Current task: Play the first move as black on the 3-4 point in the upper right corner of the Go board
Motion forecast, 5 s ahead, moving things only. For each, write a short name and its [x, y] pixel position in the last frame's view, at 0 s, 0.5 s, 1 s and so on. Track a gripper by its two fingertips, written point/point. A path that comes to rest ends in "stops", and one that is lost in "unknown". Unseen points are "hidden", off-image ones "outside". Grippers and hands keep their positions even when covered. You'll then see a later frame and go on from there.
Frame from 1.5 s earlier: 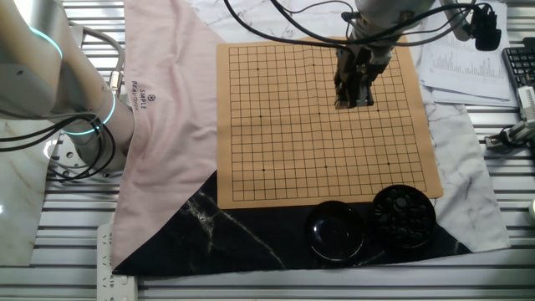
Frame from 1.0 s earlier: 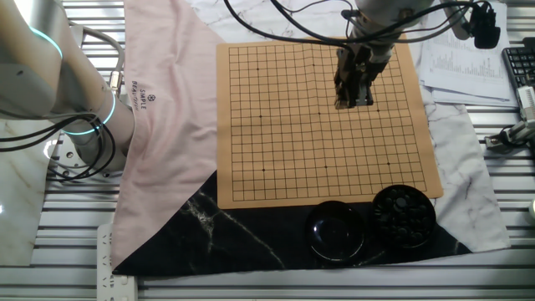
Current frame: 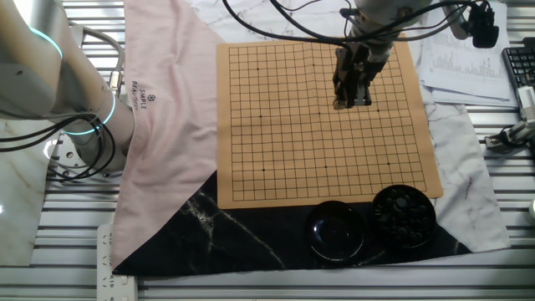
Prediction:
gripper: [338, 107]/[338, 107] [338, 107]/[338, 107] [340, 113]/[340, 113] [343, 130]/[343, 130] [353, 149]/[353, 149] [361, 162]/[361, 162] [369, 169]/[369, 169] [373, 172]/[373, 172] stops

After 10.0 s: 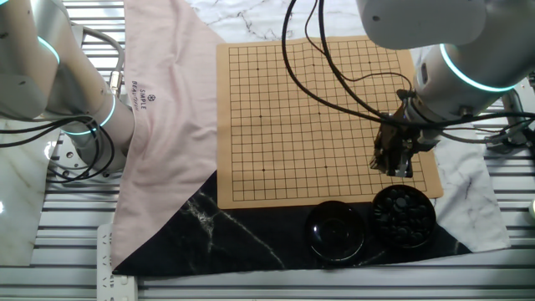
gripper: [374, 166]/[374, 166] [376, 166]/[376, 166] [376, 167]/[376, 167] [391, 183]/[391, 183] [395, 189]/[395, 189] [398, 193]/[398, 193] [400, 195]/[400, 195] stops

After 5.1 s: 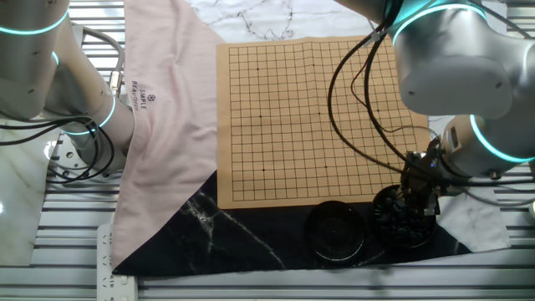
gripper: [400, 197]/[400, 197] [407, 214]/[407, 214] [408, 213]/[408, 213] [407, 213]/[407, 213] [406, 210]/[408, 216] [406, 209]/[408, 218] [404, 211]/[407, 220] [401, 213]/[403, 219] [402, 216]/[402, 216] [402, 216]/[402, 216] [401, 212]/[403, 221]

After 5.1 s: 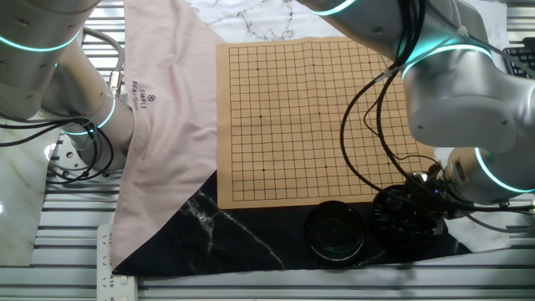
black Go stone: [400, 217] [400, 217] [402, 216] [404, 215] [405, 213] [408, 206] [410, 200] [420, 189] [425, 179] [422, 171] [416, 167]
gripper: [401, 212]/[403, 221] [400, 213]/[403, 221] [402, 216]/[402, 217] [408, 216]/[408, 218] [408, 215]/[408, 216] [409, 209]/[409, 210] [411, 202]/[412, 203] [421, 189]/[421, 190] [427, 180]/[428, 181] [425, 171]/[425, 172] [420, 167]/[420, 168]

